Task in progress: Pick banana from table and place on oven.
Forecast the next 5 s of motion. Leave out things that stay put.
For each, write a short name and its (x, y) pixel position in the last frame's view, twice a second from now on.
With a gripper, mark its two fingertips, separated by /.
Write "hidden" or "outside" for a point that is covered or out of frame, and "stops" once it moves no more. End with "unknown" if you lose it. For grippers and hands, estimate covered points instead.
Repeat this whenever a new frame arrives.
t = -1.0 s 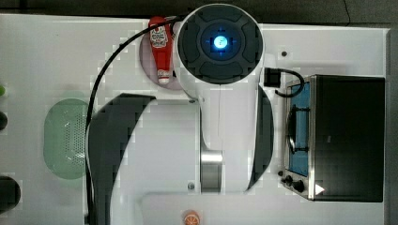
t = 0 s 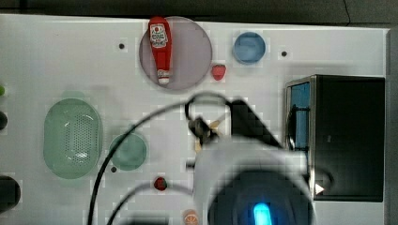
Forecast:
peeled toy banana: (208, 135) hidden hidden (208, 135) hidden (208, 135) (208, 135) (213, 127) (218, 115) hidden (358, 155)
gripper: (234, 172)/(205, 135) (223, 145)/(203, 120) (221, 135)/(202, 112) (221, 140)/(205, 119) (212, 144)/(199, 128) (213, 141)/(207, 133) (215, 139)/(208, 130) (218, 138)/(209, 126) (241, 120)/(232, 107) (317, 140)/(310, 130) (377, 167)/(368, 155)

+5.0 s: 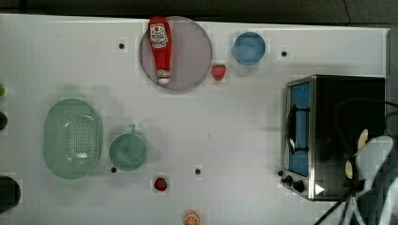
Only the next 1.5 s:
peeled toy banana: (359, 155) (343, 150) (342, 148) (341, 147)
gripper: (376, 165)/(367, 154) (385, 164)/(362, 143) (361, 149)/(331, 126) (296, 147)/(262, 113)

